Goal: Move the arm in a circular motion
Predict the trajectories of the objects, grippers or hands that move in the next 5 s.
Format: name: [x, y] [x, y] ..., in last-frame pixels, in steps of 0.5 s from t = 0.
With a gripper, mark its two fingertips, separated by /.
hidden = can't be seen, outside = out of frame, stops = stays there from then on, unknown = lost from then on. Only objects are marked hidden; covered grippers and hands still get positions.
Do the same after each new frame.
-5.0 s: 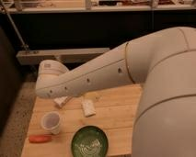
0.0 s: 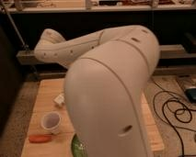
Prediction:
robot gripper with yellow fingers: [84, 86]/[86, 85] [85, 88]/[87, 87] [86, 90]/[88, 88] [87, 91]/[89, 90] [88, 93]/[90, 92] [89, 95]/[91, 93] [89, 97]/[92, 95] [90, 98]/[93, 97] [91, 100]/[94, 98] [92, 102]/[95, 100] [93, 103]/[96, 102]

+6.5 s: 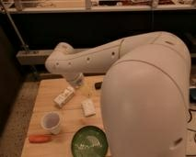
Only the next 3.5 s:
robot gripper with yellow fingers: [88, 97]/[90, 95] [107, 95]/[109, 94] [126, 94]/[128, 93] [136, 93]/[138, 92] [130, 91]/[132, 90] [114, 89]/[116, 88] [98, 90]/[100, 89] [89, 92]/[91, 90]

